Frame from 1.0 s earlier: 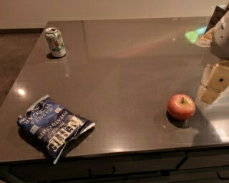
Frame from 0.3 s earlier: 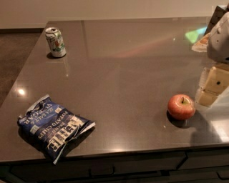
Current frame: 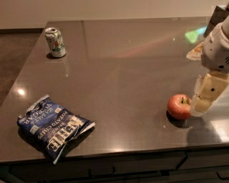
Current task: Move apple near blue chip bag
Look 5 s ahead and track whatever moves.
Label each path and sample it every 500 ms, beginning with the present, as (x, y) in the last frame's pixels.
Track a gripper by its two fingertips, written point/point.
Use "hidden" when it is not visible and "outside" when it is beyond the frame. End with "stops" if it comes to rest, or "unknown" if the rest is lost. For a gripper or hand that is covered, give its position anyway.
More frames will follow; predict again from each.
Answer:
red apple: (181, 107) (181, 107) (181, 107) (181, 107) (181, 109) (172, 103) (149, 98) (126, 97) (108, 96) (101, 100) (97, 104)
robot gripper: (187, 56)/(195, 114) (181, 68)/(190, 123) (176, 78)/(186, 130) (174, 87)/(183, 133) (173, 98)/(177, 127) (165, 92)/(167, 119) (142, 88)/(144, 114) (119, 86)/(122, 113) (101, 85)/(105, 112) (92, 89)/(98, 116) (88, 94)/(96, 120)

